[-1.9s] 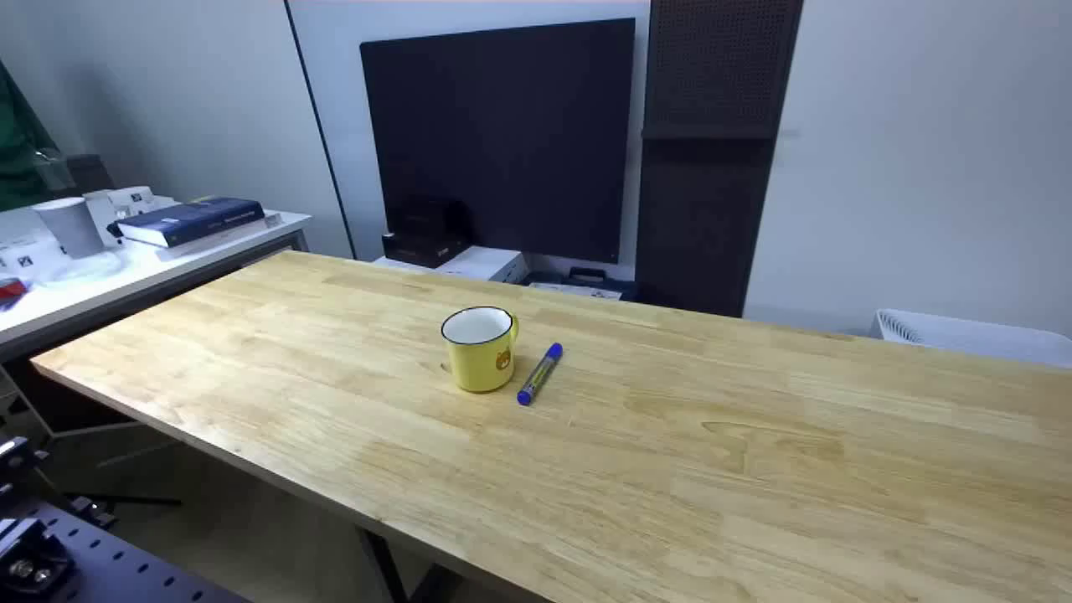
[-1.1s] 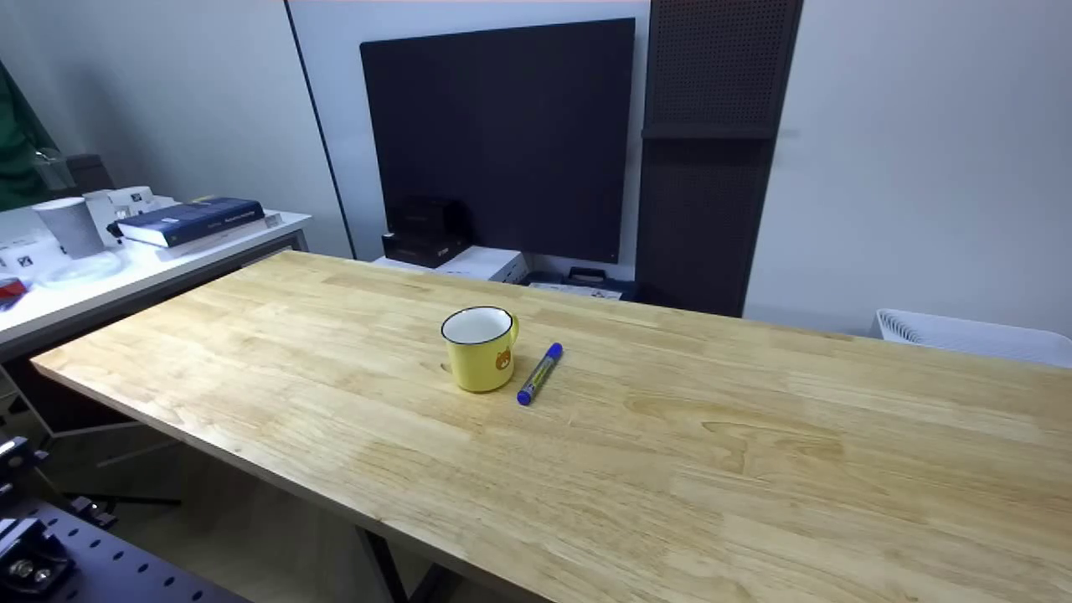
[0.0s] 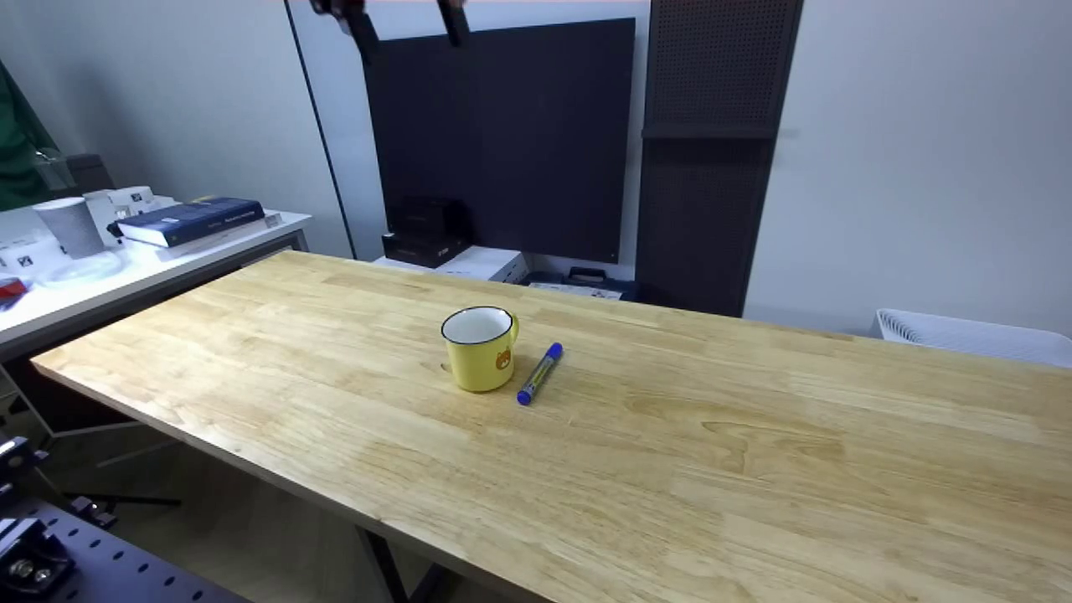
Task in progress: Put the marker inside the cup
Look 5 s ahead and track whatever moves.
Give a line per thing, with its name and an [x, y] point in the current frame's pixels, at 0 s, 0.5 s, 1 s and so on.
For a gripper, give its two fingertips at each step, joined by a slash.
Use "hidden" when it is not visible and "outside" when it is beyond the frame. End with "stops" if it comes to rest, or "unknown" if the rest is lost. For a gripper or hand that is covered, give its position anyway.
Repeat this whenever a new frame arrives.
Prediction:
gripper: [461, 39]/[382, 59] [564, 149]/[491, 158] [564, 162]/[493, 168] [557, 256]/[489, 249] [580, 299]/[513, 292] [572, 315]/[507, 306] [574, 341]/[510, 329] [595, 349]/[531, 334] [591, 368]/[528, 355] [592, 370]/[530, 359] [595, 376]/[534, 361]

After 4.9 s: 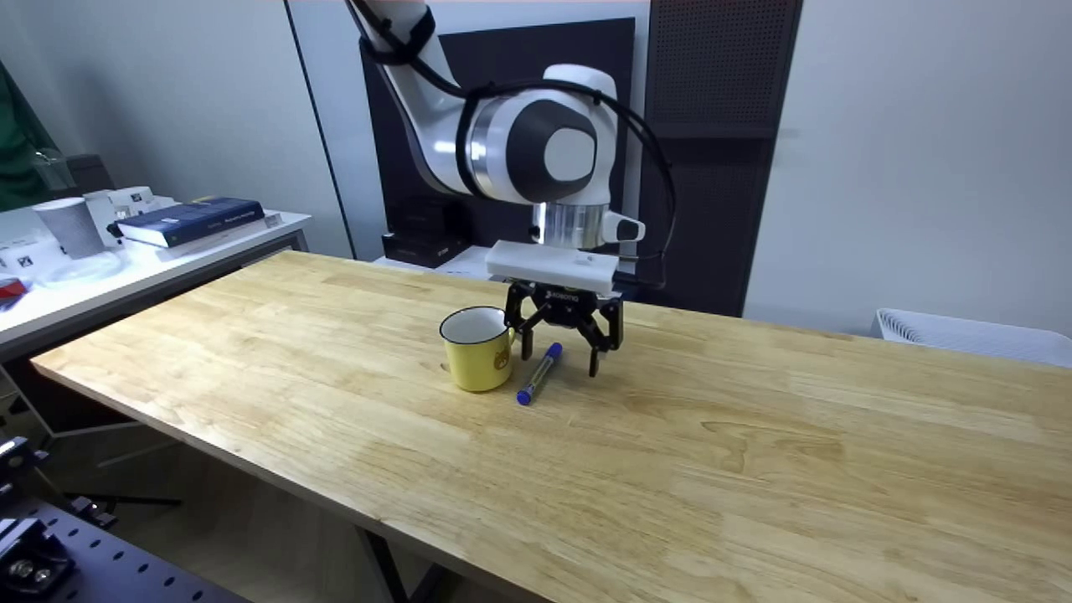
blue-capped marker: [539, 373] [539, 373] [541, 374] [541, 368] [542, 318] [528, 253] [475, 264] [422, 274] [416, 287] [435, 301] [453, 315]
gripper: [593, 374]/[532, 360] [589, 392]/[534, 371] [573, 388]/[534, 373] [559, 376]/[547, 372] [562, 321]/[550, 318] [536, 230]/[522, 230] [407, 205]/[391, 205] [414, 267]/[396, 265] [435, 299]/[418, 297] [452, 308]/[436, 305] [462, 322]/[447, 319]

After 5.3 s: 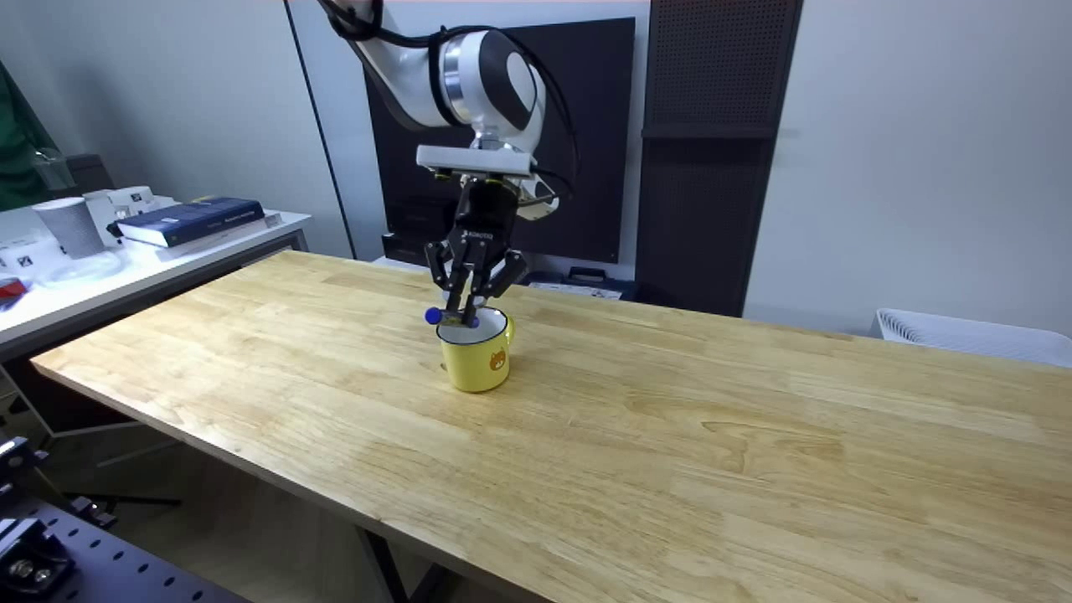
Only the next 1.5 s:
blue-capped marker: [459, 320] [463, 325] [469, 347] [469, 347]
gripper: [466, 327]/[452, 325] [471, 331]/[457, 328] [490, 325]/[445, 317] [524, 289]/[467, 283]

